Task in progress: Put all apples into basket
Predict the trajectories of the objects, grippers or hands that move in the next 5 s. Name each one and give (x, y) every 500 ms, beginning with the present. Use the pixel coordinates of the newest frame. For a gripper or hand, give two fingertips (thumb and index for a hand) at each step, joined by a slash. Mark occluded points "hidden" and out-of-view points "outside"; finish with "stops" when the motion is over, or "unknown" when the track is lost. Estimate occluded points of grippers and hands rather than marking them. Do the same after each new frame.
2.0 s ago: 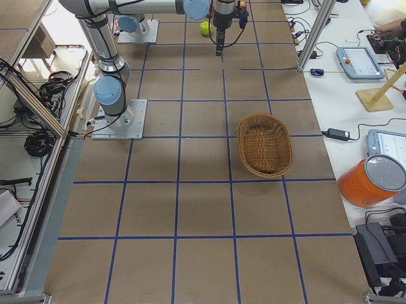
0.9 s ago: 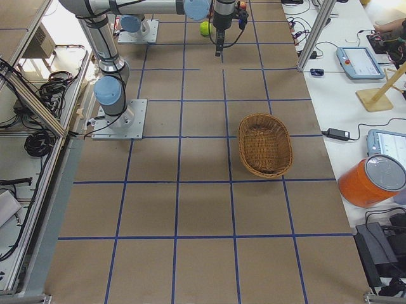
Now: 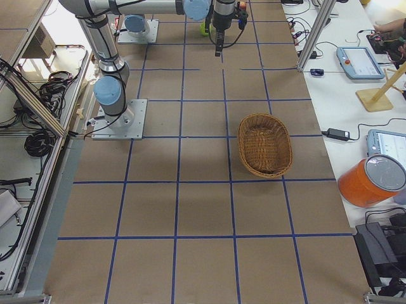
green apple: (206, 29) (212, 33) (218, 37) (223, 42) (223, 51) (223, 60) (223, 64) stops
robot's left gripper: (208, 24)/(207, 32) (210, 26)/(209, 33) (218, 24)/(220, 30) (224, 42)/(229, 49) (222, 58)/(228, 65) (225, 39)/(232, 47) (221, 9)/(223, 18) (215, 0)/(214, 7) (213, 0)/(210, 7) (213, 7)/(211, 12) (214, 9)/(212, 14)
robot's right gripper: (218, 43)/(217, 56) (218, 43)/(217, 56) (218, 43)/(217, 56) (218, 45)/(217, 57) (222, 45)/(222, 58) (231, 54)/(231, 66) (231, 55)/(231, 67) (230, 49)/(228, 60) (228, 52)/(225, 62) (225, 56)/(223, 65) (224, 59)/(222, 69)

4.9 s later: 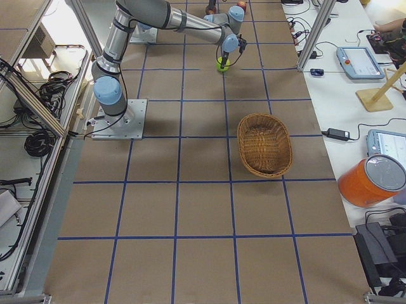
green apple: (223, 64) (225, 61) (229, 67) (237, 93) (244, 116) (249, 134) (253, 151) (257, 160) stops
dark purple-red apple: (211, 11) (211, 11) (212, 15) (216, 30) (218, 43) (217, 53) (216, 64) stops
robot's left gripper: (214, 9)/(211, 14) (214, 8)/(212, 14) (215, 7)/(215, 12) (219, 19)/(222, 25) (217, 43)/(225, 49) (216, 58)/(224, 63) (218, 52)/(226, 59) (225, 28)/(230, 34) (233, 6)/(233, 13) outside/(237, 5) (242, 1)/(240, 8)
robot's right gripper: (224, 58)/(222, 68) (226, 58)/(224, 67) (231, 56)/(229, 66) (236, 82)/(238, 93) (246, 114)/(251, 126) (252, 142)/(257, 154) (256, 151)/(261, 164) (255, 152)/(261, 166) (249, 132)/(255, 146) (241, 83)/(243, 95) (232, 58)/(227, 67)

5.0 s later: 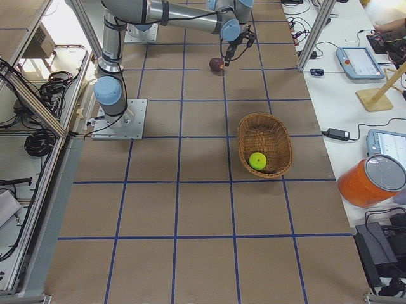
dark purple-red apple: (216, 64) (216, 64) (216, 64) (219, 65) (223, 65) (229, 79) (239, 110) (249, 131) (258, 141) (261, 132) (264, 126)
red-yellow apple: hidden hidden (236, 6) hidden hidden hidden hidden (215, 62) stops
robot's left gripper: (242, 1)/(240, 8) (243, 4)/(241, 11) (239, 6)/(237, 11) (228, 6)/(228, 11) (219, 15)/(221, 21) (216, 33)/(221, 39) (214, 52)/(219, 57) (214, 57)/(220, 63) (221, 37)/(226, 44) (216, 6)/(219, 14) outside
robot's right gripper: (232, 58)/(227, 67) (228, 51)/(220, 59) (222, 55)/(214, 62) (219, 61)/(212, 67) (224, 61)/(218, 67) (231, 70)/(225, 77) (238, 101)/(235, 111) (253, 131)/(253, 143) (259, 137)/(258, 148) (260, 133)/(259, 147) (253, 106)/(253, 119)

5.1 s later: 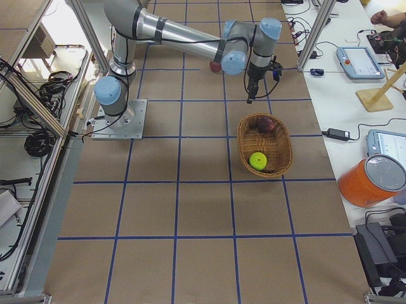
red-yellow apple: (216, 64) (216, 64) (216, 64) (216, 64) (220, 64) (224, 63) (234, 78) (244, 96) (253, 117) (261, 135) (260, 139)
human hand: (374, 18)/(371, 22) outside outside (348, 2)/(346, 4) (348, 2)/(346, 4) (348, 2)/(346, 4) (348, 2)/(346, 4) (348, 2)/(346, 4) (348, 2)/(346, 4) (348, 2)/(345, 5) (345, 3)/(341, 5)
robot's right gripper: (249, 91)/(249, 104) (235, 61)/(232, 71) (224, 53)/(220, 64) (217, 53)/(213, 63) (215, 57)/(211, 66) (220, 58)/(217, 65) (231, 66)/(229, 75) (240, 98)/(242, 109) (251, 119)/(253, 130) (256, 129)/(258, 140) (253, 124)/(255, 139)

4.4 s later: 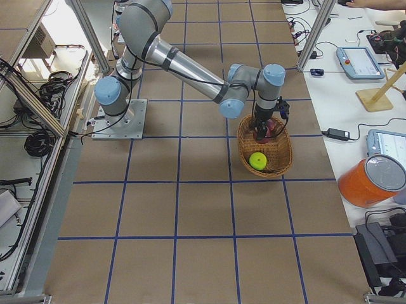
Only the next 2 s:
red-yellow apple: (261, 135) (260, 139) (259, 143) stops
robot's right gripper: (257, 129)/(258, 140) (254, 126)/(256, 140) (245, 99)/(247, 114) (234, 66)/(235, 80) (218, 47)/(219, 60)

